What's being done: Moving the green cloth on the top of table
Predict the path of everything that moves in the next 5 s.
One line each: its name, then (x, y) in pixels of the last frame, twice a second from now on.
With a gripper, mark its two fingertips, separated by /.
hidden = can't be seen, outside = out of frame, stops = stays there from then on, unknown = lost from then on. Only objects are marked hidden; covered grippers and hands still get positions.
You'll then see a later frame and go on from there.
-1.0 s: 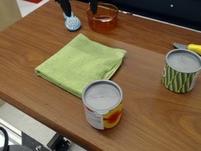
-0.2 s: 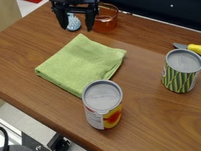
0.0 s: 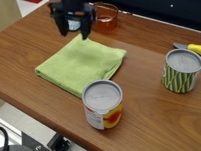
green cloth: (83, 64) (83, 64) (84, 64) (85, 63) (87, 63) (99, 61) (110, 60) (120, 59) (128, 59) (132, 57) (136, 55)
black robot gripper: (64, 36)/(84, 40) (67, 49)/(73, 51) (70, 55)/(73, 56) (73, 59)/(76, 60) (75, 62)/(78, 63) (86, 61)/(89, 62) (98, 60)/(101, 61) (107, 59)/(110, 60) (115, 60)/(118, 61) (119, 57)/(123, 58) (124, 54)/(127, 55)

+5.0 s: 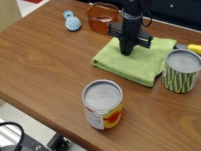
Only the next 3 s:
black robot gripper: (124, 54)/(127, 55) (124, 54)/(127, 55) (122, 55)/(126, 56) (124, 45)/(128, 46) (125, 38)/(129, 39) (114, 33)/(117, 33) (94, 33)/(97, 33)

